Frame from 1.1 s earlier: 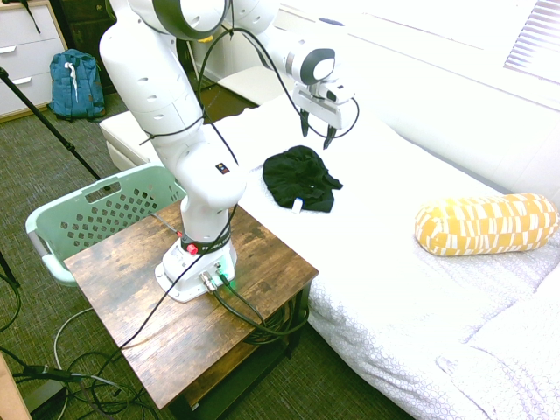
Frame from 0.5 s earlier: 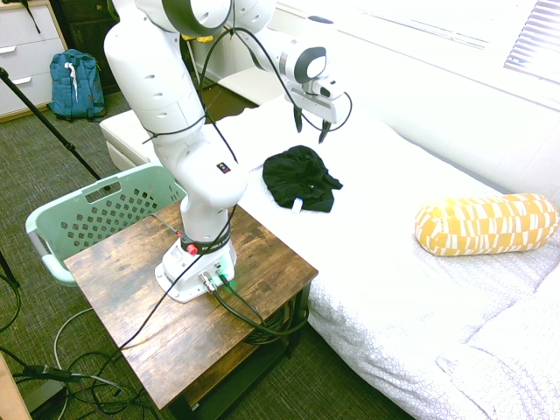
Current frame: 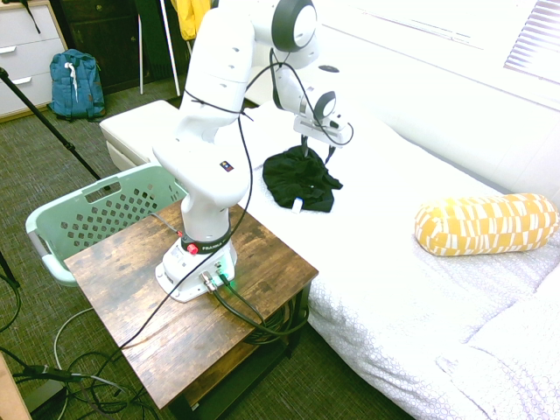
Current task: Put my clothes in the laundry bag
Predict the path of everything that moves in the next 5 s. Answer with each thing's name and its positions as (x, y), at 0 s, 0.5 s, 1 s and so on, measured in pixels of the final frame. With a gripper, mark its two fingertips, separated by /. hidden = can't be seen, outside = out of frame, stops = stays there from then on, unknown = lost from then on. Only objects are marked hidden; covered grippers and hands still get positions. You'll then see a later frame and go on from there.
black garment: (300, 178) (300, 178) (300, 181) (299, 182) (299, 182) (295, 178) (276, 165) (253, 153) (198, 160) (154, 181) (130, 208)
robot gripper: (305, 157)/(326, 164) (298, 180)/(316, 190) (296, 188)/(314, 197) (298, 191)/(312, 198) (302, 193)/(308, 196) (295, 184)/(299, 186) (262, 150)/(267, 152) (228, 120)/(234, 120) (175, 129)/(181, 129) (131, 155)/(138, 155) (105, 190)/(114, 188)

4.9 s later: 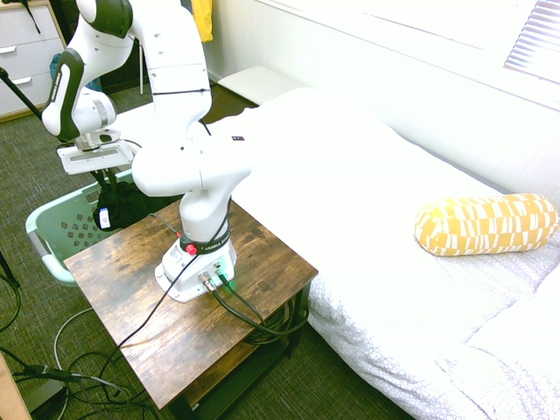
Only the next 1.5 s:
black garment: (131, 207) (127, 213) (147, 238) hidden
robot gripper: (106, 189)/(114, 187) (104, 192)/(114, 190) (117, 190)/(132, 189) (179, 138)/(205, 140)

